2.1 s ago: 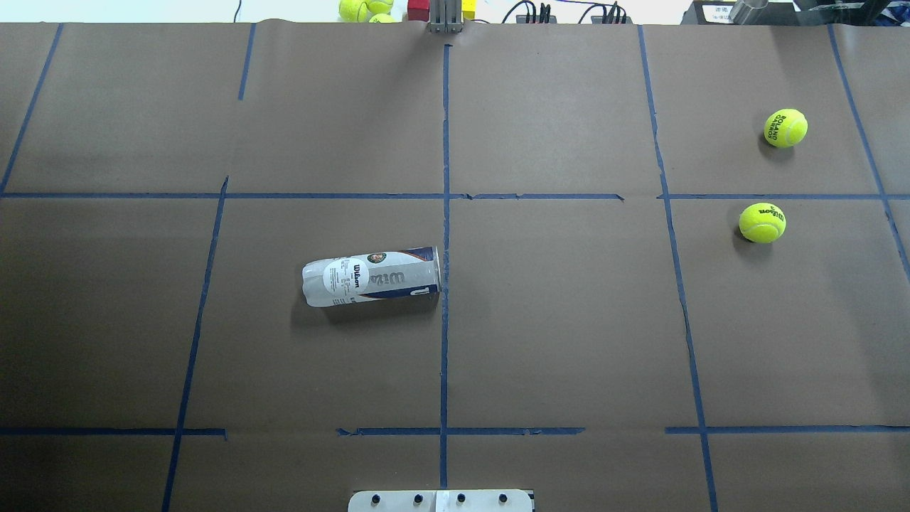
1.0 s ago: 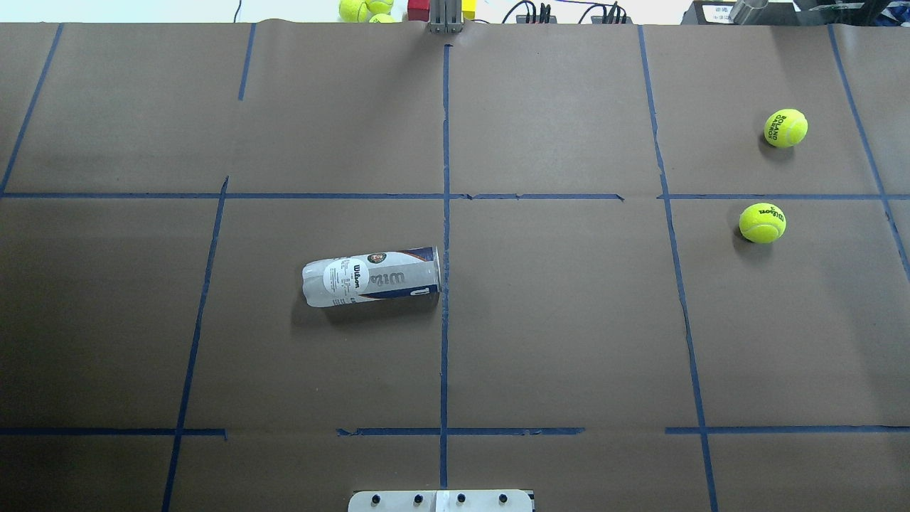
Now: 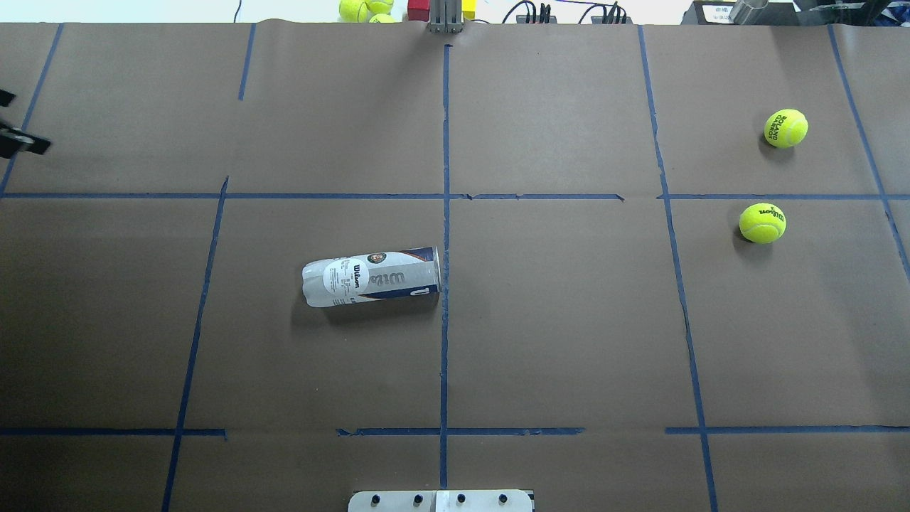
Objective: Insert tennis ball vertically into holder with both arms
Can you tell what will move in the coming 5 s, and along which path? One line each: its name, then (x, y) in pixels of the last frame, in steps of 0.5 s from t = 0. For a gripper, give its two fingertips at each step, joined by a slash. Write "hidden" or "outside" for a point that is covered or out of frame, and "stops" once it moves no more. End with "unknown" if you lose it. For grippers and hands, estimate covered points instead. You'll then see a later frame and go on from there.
Wilson tennis ball can: (371, 277) (371, 277) (371, 277) (371, 277) (371, 277) (371, 277) (371, 277) (371, 277) (372, 277) (382, 271) (423, 242)
robot's left gripper: (21, 105)/(52, 149) (237, 151)/(253, 203) (347, 189)/(363, 244) (402, 204)/(418, 260) (406, 229)/(417, 284) (402, 241)/(411, 294) (401, 244)/(408, 296) (407, 248)/(413, 299) (407, 255)/(412, 294) (417, 253)/(422, 286) (451, 217)/(460, 254)

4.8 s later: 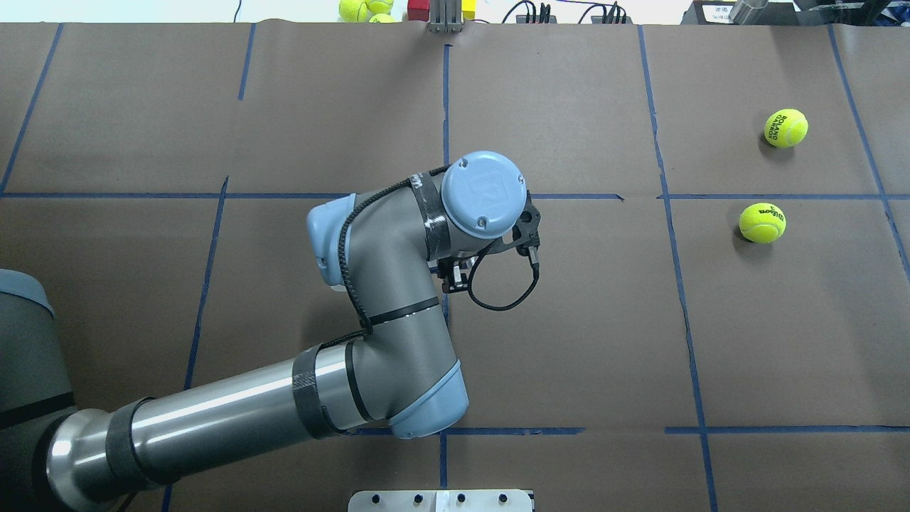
Wilson tennis ball can: (402, 257) (454, 220) (479, 204) (475, 209) (475, 201) (466, 213) (455, 220) (449, 218) stops
robot's left gripper: (436, 235)/(442, 271) (474, 190)/(487, 229) (507, 167)/(524, 207) (494, 175)/(511, 215) (489, 167)/(506, 206) (479, 182)/(497, 219) (464, 190)/(481, 226) (457, 186)/(475, 222) (451, 182)/(473, 221) stops
robot's right gripper: outside outside outside outside outside outside outside outside outside outside (881, 203)/outside

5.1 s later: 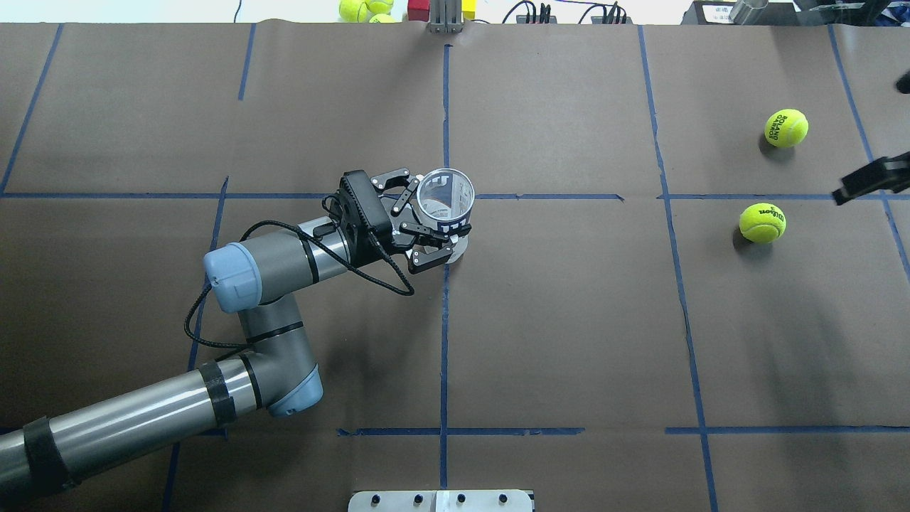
yellow tennis ball: (762, 223) (762, 223) (762, 223) (762, 223) (754, 219) (739, 210) (666, 199) (585, 190) (514, 192) (465, 187) (444, 180)
robot's right gripper: (839, 201)/(891, 190) (762, 206)/(811, 194) (751, 217)/(799, 204) (739, 229)/(785, 215) (735, 231)/(769, 221) (713, 217)/(746, 209) (640, 192)/(678, 193) (555, 187)/(599, 196) (487, 195)/(533, 206) (439, 181)/(484, 194) (421, 175)/(467, 188)

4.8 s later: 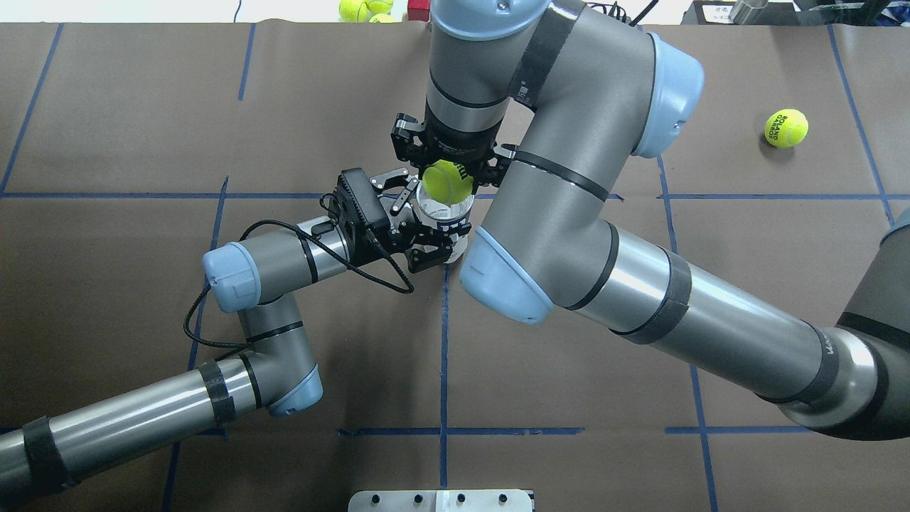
robot's right gripper: (426, 176)/(471, 188) (418, 176)/(466, 189) (410, 173)/(474, 190) (413, 172)/(478, 187) (460, 154)/(523, 163) (574, 126)/(634, 121) (673, 126)/(727, 112) (725, 132)/(771, 114) (756, 137)/(798, 113) (766, 135)/(807, 110) (766, 138)/(807, 114)

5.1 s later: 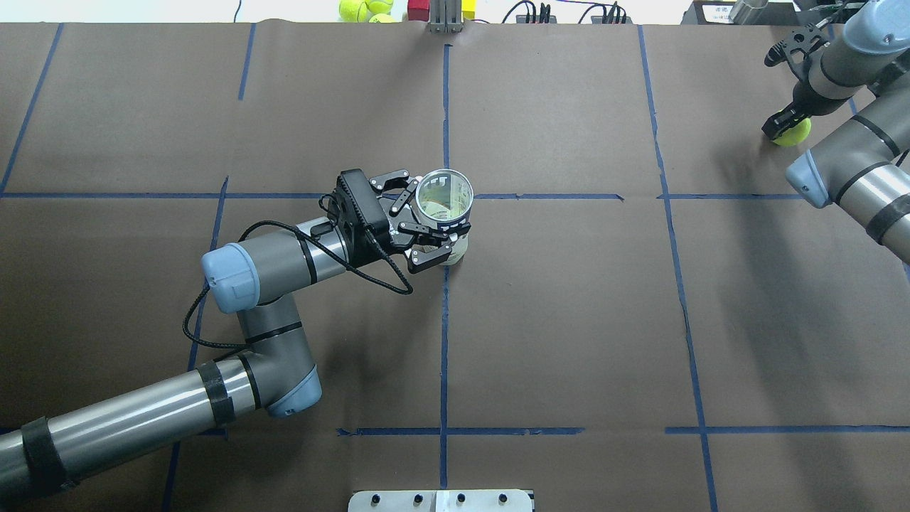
yellow tennis ball: (789, 128) (756, 107) (698, 88) (610, 123) (514, 162) (456, 171) (442, 184) (444, 214) stops
robot's left gripper: (447, 185)/(469, 223) (447, 185)/(469, 223) (447, 186)/(469, 223) (447, 186)/(469, 224) (447, 185)/(470, 223) (448, 186)/(470, 224) (448, 186)/(470, 224) (447, 186)/(470, 224) (447, 185)/(470, 224) (443, 174)/(471, 219) (443, 150)/(475, 199)
robot's right gripper: (767, 136)/(803, 114) (736, 113)/(767, 101) (677, 86)/(714, 87) (586, 117)/(631, 126) (486, 155)/(535, 167) (429, 161)/(477, 173) (423, 168)/(469, 179) (412, 164)/(478, 179) (420, 161)/(489, 171) (491, 150)/(559, 155) (576, 146)/(641, 141)

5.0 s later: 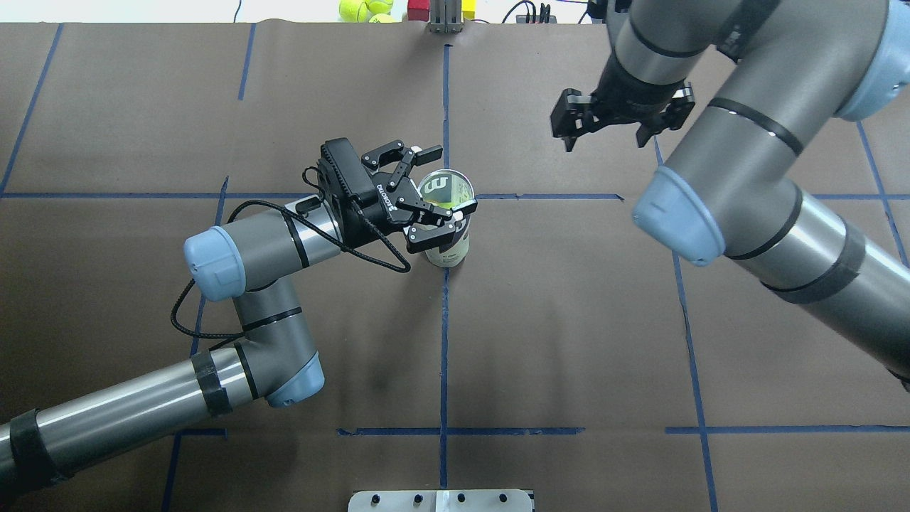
robot's left gripper: (444, 152)/(475, 201) (423, 121)/(457, 169) (385, 97)/(422, 140) (303, 85)/(338, 121) (190, 67)/(226, 95) (56, 69)/(99, 86) outside outside outside outside outside
robot's right gripper: (570, 147)/(636, 143) (677, 147)/(737, 135) (828, 158)/(882, 140) outside outside outside outside outside outside stops

